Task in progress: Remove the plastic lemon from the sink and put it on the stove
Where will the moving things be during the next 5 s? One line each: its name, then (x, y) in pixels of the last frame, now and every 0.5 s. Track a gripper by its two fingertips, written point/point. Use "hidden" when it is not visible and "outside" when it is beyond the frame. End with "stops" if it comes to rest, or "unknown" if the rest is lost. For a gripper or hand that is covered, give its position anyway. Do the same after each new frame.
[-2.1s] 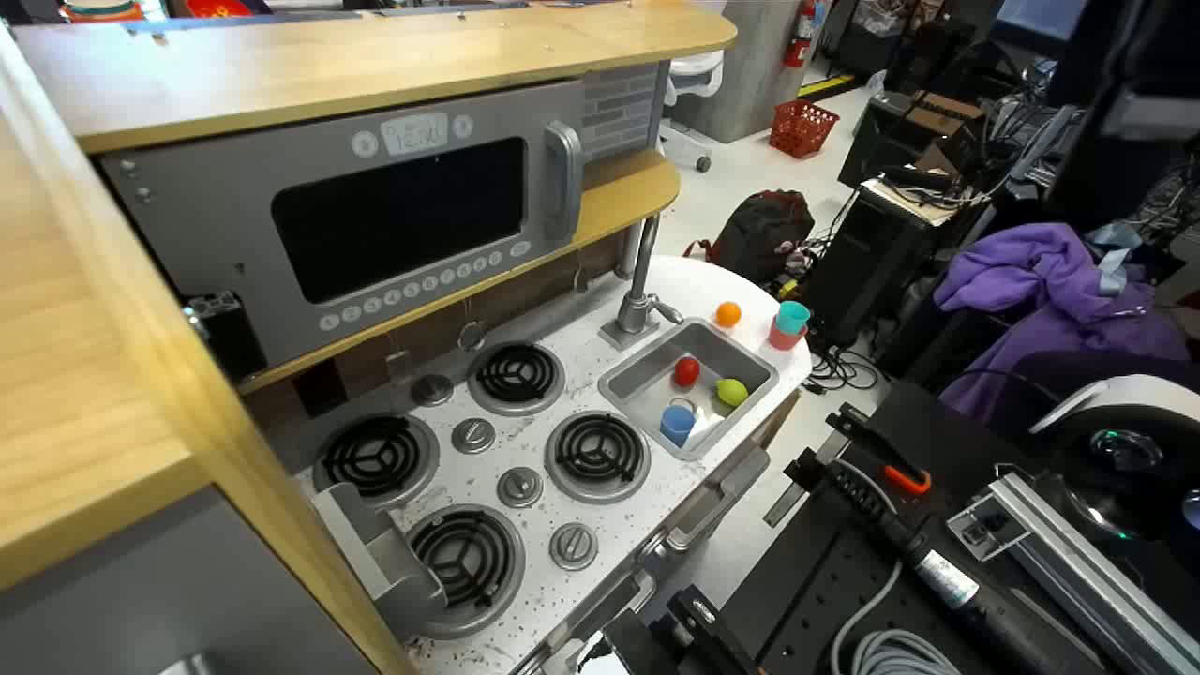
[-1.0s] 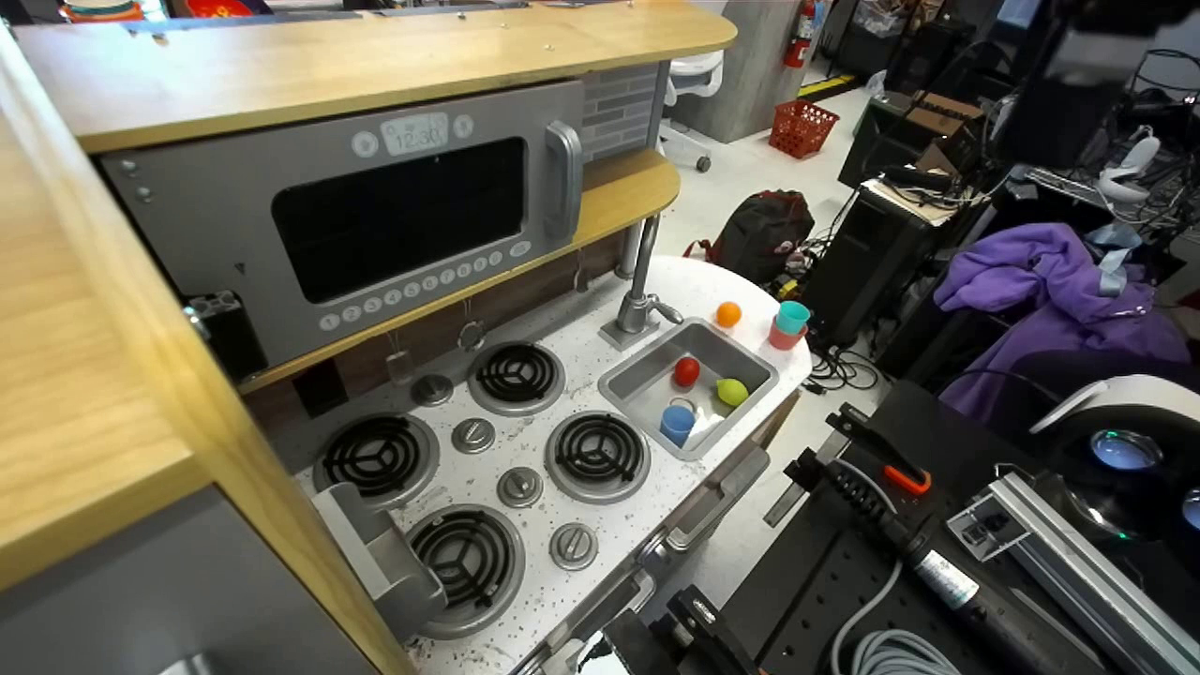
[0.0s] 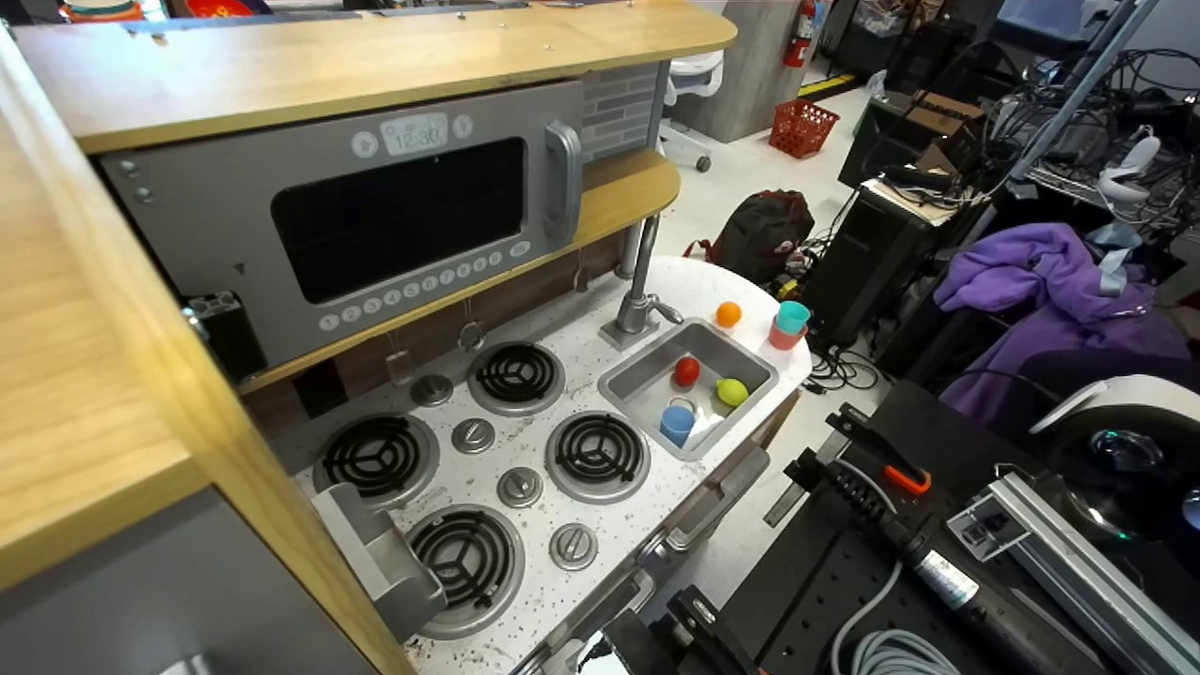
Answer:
gripper: outside outside (959, 3)/outside (930, 81)/(885, 71) (858, 188)/(817, 191) (810, 266)/(771, 279) (790, 299)/(755, 315) (771, 336)/(741, 358) (762, 355)/(734, 380) (759, 368)/(730, 394) (749, 385)/(722, 413)

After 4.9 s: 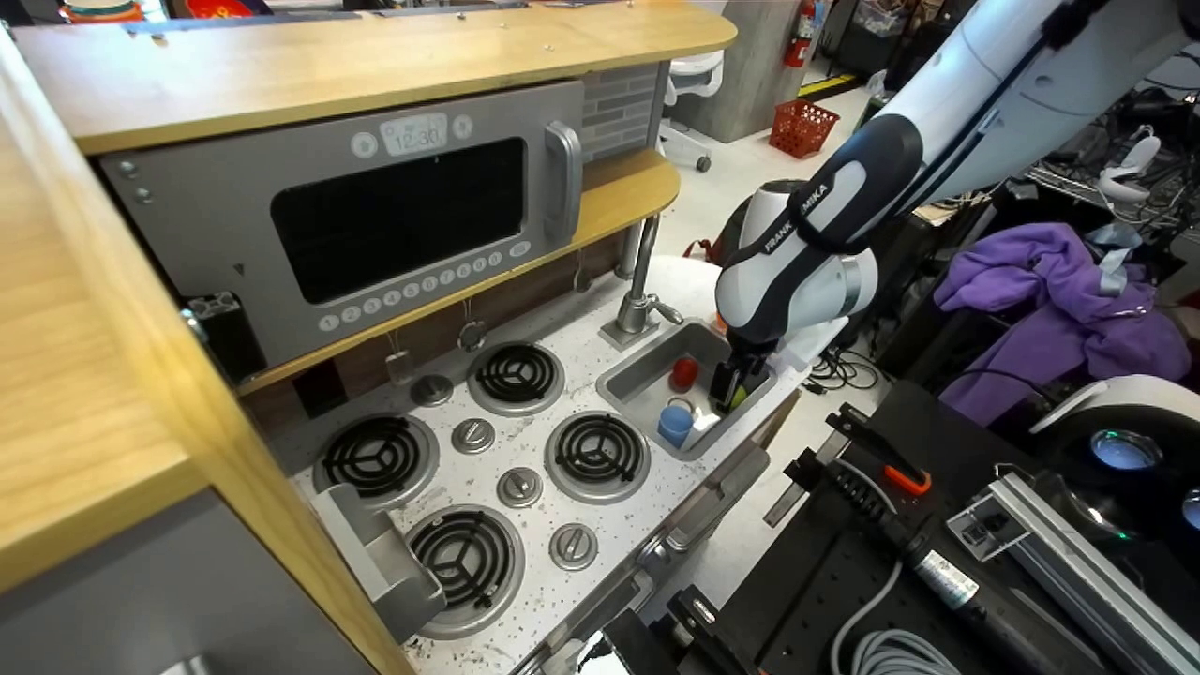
yellow-green plastic lemon: (731, 394) (724, 395) (717, 396) (711, 397) (726, 386) (728, 372) (669, 389) (627, 418) (627, 424) (619, 427) (603, 435)
gripper: (751, 382)/(724, 410) (748, 384)/(720, 413) (736, 381)/(718, 406) (717, 397)/(706, 412) (736, 387)/(724, 402) (753, 368)/(740, 382) (668, 388)/(653, 405) (634, 420)/(619, 439) (637, 426)/(623, 444) (630, 425)/(615, 443) (629, 437)/(614, 457)

